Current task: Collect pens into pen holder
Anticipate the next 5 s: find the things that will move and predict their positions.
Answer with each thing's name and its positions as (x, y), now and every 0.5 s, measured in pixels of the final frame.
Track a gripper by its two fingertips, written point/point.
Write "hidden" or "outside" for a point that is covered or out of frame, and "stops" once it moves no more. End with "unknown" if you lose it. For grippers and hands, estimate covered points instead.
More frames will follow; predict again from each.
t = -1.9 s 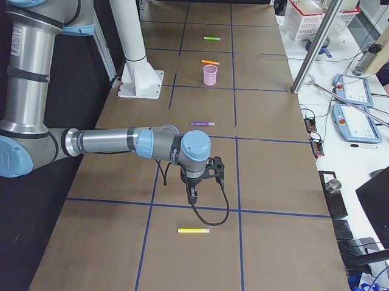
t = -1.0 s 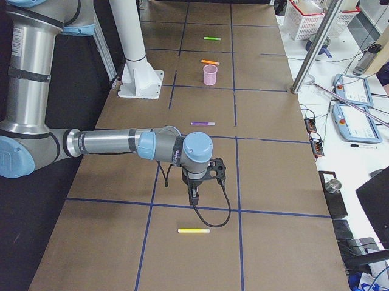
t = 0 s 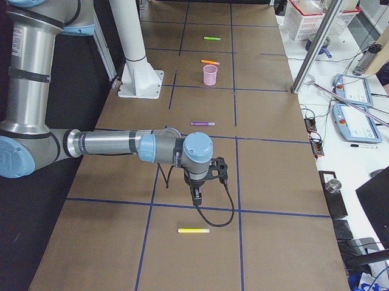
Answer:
green pen: (212, 39) (212, 39) (212, 39) (212, 39) (212, 39) (212, 39) (212, 39) (213, 38) (214, 38) (215, 37) (218, 31)
robot's left gripper: outside outside/(209, 3) (213, 13)/(210, 18) (215, 29)/(212, 34) (217, 33)/(214, 39) (216, 34)/(214, 40) (217, 36)/(214, 41) (216, 39)/(215, 42) (216, 40)/(216, 41) (220, 35)/(219, 36) (224, 28)/(223, 28)

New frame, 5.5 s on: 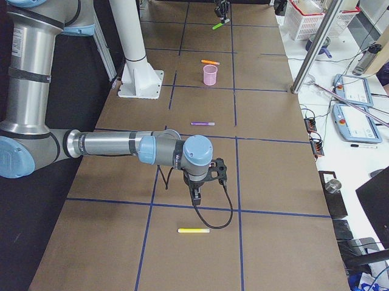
green pen: (221, 24) (220, 36) (219, 47) (218, 57) (214, 63) (210, 69) (209, 73) stops
robot's left gripper: (225, 24)/(224, 25) (220, 37)/(219, 38) (220, 49)/(219, 50) (220, 58)/(219, 59) (217, 60)/(216, 61) (218, 58)/(215, 62) (221, 50)/(217, 56) (227, 45)/(224, 51) stops
robot's right gripper: (192, 178)/(195, 200) (192, 179)/(194, 200) (192, 179)/(195, 200) (192, 178)/(195, 200) (192, 177)/(195, 199) (192, 177)/(195, 199) (192, 189)/(194, 210) (203, 212)/(204, 234) (205, 212)/(203, 233) (203, 214)/(201, 232) (200, 219)/(199, 235)

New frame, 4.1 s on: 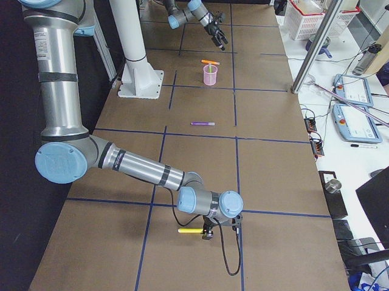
yellow pen: (194, 230) (194, 230) (194, 230) (194, 231) (198, 225) (216, 196) (233, 164) (237, 113) (228, 94) (219, 74) (212, 61)
robot's left gripper: (227, 45)/(224, 51) (227, 45)/(224, 50) (227, 45)/(224, 50) (227, 45)/(224, 50) (227, 44)/(224, 50) (227, 44)/(225, 49) (227, 44)/(224, 50) (229, 41)/(228, 46) stops
robot's right gripper: (204, 212)/(203, 232) (202, 215)/(201, 233) (200, 219)/(199, 235) (198, 225)/(197, 233) (200, 227)/(200, 231) (218, 203)/(219, 207) (236, 159)/(238, 162) (240, 112)/(241, 115) (233, 72)/(234, 75) (219, 60)/(220, 63) (213, 57)/(213, 59)

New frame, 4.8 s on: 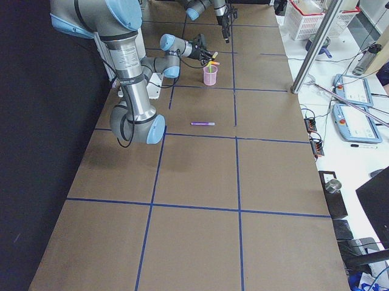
yellow pen: (212, 61) (213, 62) (213, 63) (213, 66) (211, 71) (210, 75) stops
robot's left gripper: (229, 38)/(228, 44) (228, 38)/(227, 44) (228, 37)/(227, 43) (228, 38)/(227, 43) (225, 40)/(223, 46) (223, 43)/(221, 48) (224, 47)/(221, 53) (222, 52)/(217, 58) (221, 55)/(217, 62) (217, 59)/(213, 65) (215, 60)/(212, 66)
robot's right gripper: (213, 57)/(214, 60) (214, 57)/(214, 59) (215, 59)/(215, 62) (214, 59)/(215, 65) (211, 52)/(213, 64) (213, 51)/(216, 64) (219, 55)/(222, 68) (227, 63)/(229, 77) (230, 69)/(231, 83) stops

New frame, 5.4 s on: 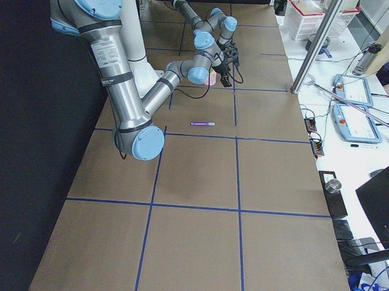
orange pen: hidden hidden hidden hidden (229, 52) (223, 55) (218, 59) hidden hidden hidden hidden
robot's left gripper: (214, 63)/(212, 65) (213, 63)/(212, 65) (216, 62)/(215, 63) (224, 56)/(223, 57) (232, 53)/(231, 54) (225, 56)/(224, 57) (218, 58)/(217, 59) (215, 60)/(214, 60) (214, 59)/(211, 61) (214, 56)/(209, 58) (219, 47)/(213, 50)
robot's right gripper: (229, 72)/(230, 86) (229, 74)/(230, 88) (228, 74)/(229, 88) (229, 73)/(229, 87) (229, 73)/(230, 87) (229, 74)/(230, 88) (229, 75)/(230, 89) (229, 76)/(230, 90) (229, 77)/(230, 91) (229, 80)/(229, 93) (223, 94)/(222, 107)

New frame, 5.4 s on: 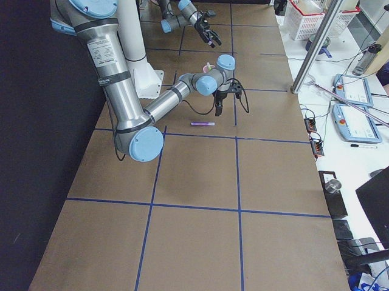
purple pen: (202, 124) (202, 124) (202, 124) (202, 124) (202, 124) (202, 124) (202, 124) (203, 123) (206, 119) (208, 99) (210, 78)
robot's right gripper: (217, 103)/(217, 115) (211, 112)/(212, 124) (206, 114)/(207, 125) (205, 115)/(205, 125) (206, 116)/(205, 124) (206, 117)/(205, 125) (206, 119)/(205, 126) (205, 121)/(205, 125) (209, 117)/(209, 119) (214, 92)/(214, 94) (215, 72)/(215, 74)

